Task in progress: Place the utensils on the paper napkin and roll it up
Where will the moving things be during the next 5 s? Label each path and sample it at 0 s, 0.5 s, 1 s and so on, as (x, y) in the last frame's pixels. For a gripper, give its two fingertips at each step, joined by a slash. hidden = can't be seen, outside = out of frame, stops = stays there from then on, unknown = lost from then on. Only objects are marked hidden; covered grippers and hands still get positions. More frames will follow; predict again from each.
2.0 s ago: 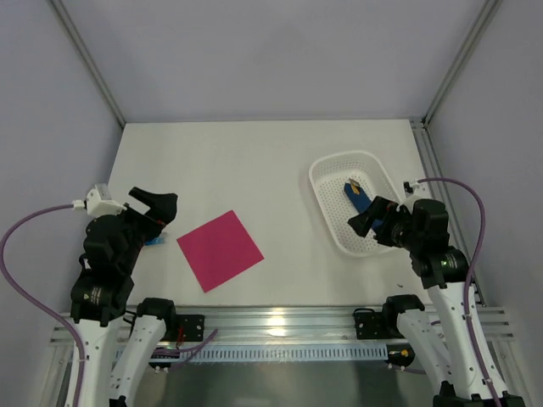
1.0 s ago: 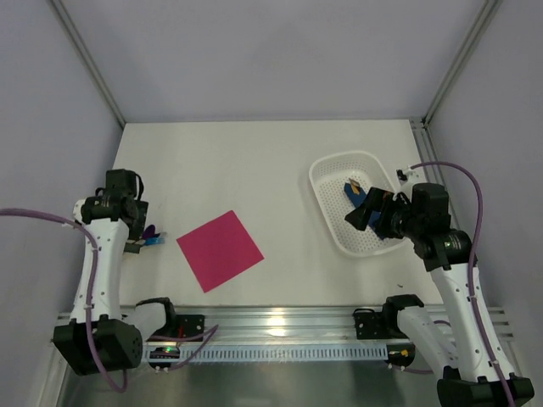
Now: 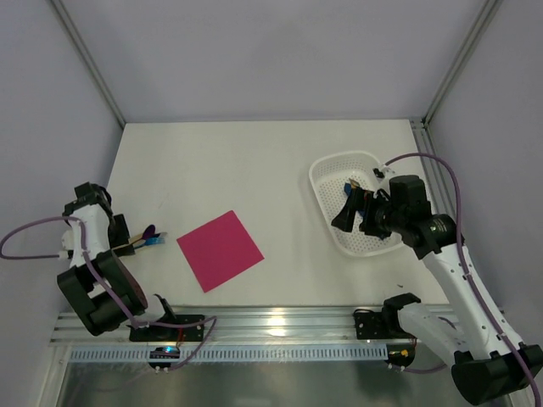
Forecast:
purple spoon: (125, 246) (125, 246) (125, 246) (125, 246) (125, 247) (125, 248) (125, 247) (125, 244) (123, 235) (129, 208) (190, 182)
robot's left gripper: (132, 253)/(127, 235) (134, 252)/(130, 240) (134, 252)/(131, 242) (136, 252)/(134, 246) (132, 246)/(130, 239) (129, 245)/(128, 239) (132, 247)/(131, 243) (132, 245)/(132, 245) (129, 239)/(129, 239) (133, 210)/(133, 210) (189, 181)/(189, 181)
robot's right gripper: (333, 222)/(359, 226) (325, 223)/(351, 225) (325, 222)/(352, 225) (324, 222)/(351, 224) (322, 222)/(348, 224) stops

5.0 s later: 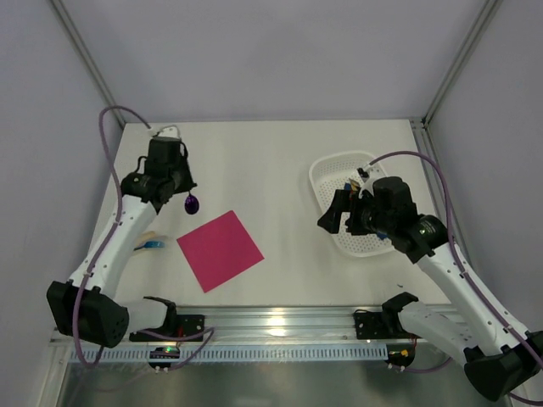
purple spoon: (189, 181) (207, 213) hidden (207, 246) (208, 237) (206, 242) stops
robot's left gripper: (190, 181)/(190, 181) (216, 212)/(216, 212) (206, 249)/(206, 249) (203, 251)/(203, 251) (206, 237)/(206, 237) (200, 248)/(200, 248) (202, 246)/(202, 246) (203, 243)/(203, 243) (204, 244)/(204, 244) (203, 241)/(203, 242) (202, 239)/(201, 244)
robot's right gripper: (319, 222)/(345, 222) (315, 232)/(337, 229) (316, 241)/(336, 235) (316, 245)/(336, 238) stops

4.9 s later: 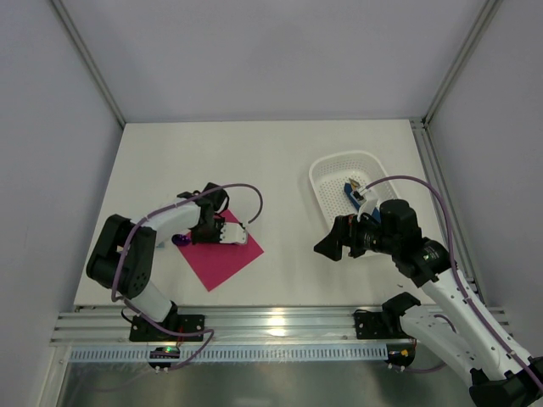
robot's left gripper: (202, 240)/(202, 243) (200, 233)/(200, 241) (201, 204)/(207, 210) (175, 199)/(183, 196) (132, 240)/(136, 222) (132, 263)/(130, 249) (126, 253)/(124, 241) stops
robot's right gripper: (315, 247)/(335, 240) (315, 247)/(335, 241) (314, 246)/(334, 241) (318, 241)/(342, 239) (320, 236)/(346, 236) (319, 231)/(346, 233) (320, 231)/(347, 232) stops

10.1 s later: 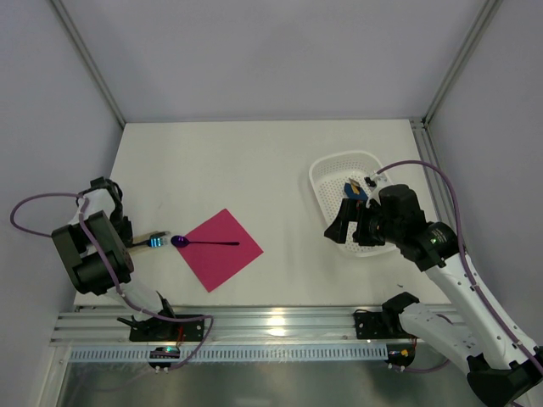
silver knife: (137, 242) (137, 242) (137, 242) (138, 241) (138, 241) (138, 240) (137, 240) (136, 238) (135, 235) (144, 203) hidden
robot's left gripper: (130, 247)/(130, 244) (130, 247)/(130, 245) (130, 246)/(130, 246) (124, 238)/(124, 238) (132, 244)/(132, 241) (134, 244)/(134, 241) (136, 246)/(136, 242) (136, 245)/(136, 243) (133, 241)/(133, 239) (137, 197)/(138, 195) (183, 189)/(185, 189)
robot's right gripper: (326, 233)/(353, 235) (327, 233)/(353, 234) (327, 233)/(353, 235) (327, 233)/(353, 235) (327, 233)/(353, 235) (327, 232)/(353, 235) (327, 232)/(353, 235) (327, 232)/(353, 234) (327, 231)/(353, 233) (326, 230)/(352, 230) (322, 228)/(344, 224)

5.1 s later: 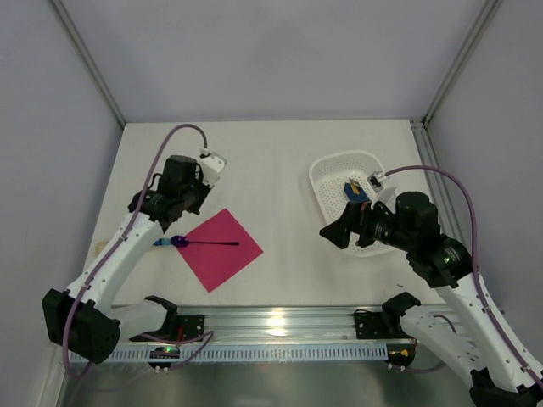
robot's left gripper: (198, 197)/(200, 198) (206, 212)/(206, 212) (217, 218)/(219, 220) (216, 225)/(220, 228) (212, 227)/(217, 230) (212, 227)/(216, 231) (213, 228)/(214, 229) (212, 221)/(213, 222) (214, 228)/(214, 229) (216, 236)/(216, 238) (217, 240)/(217, 242)

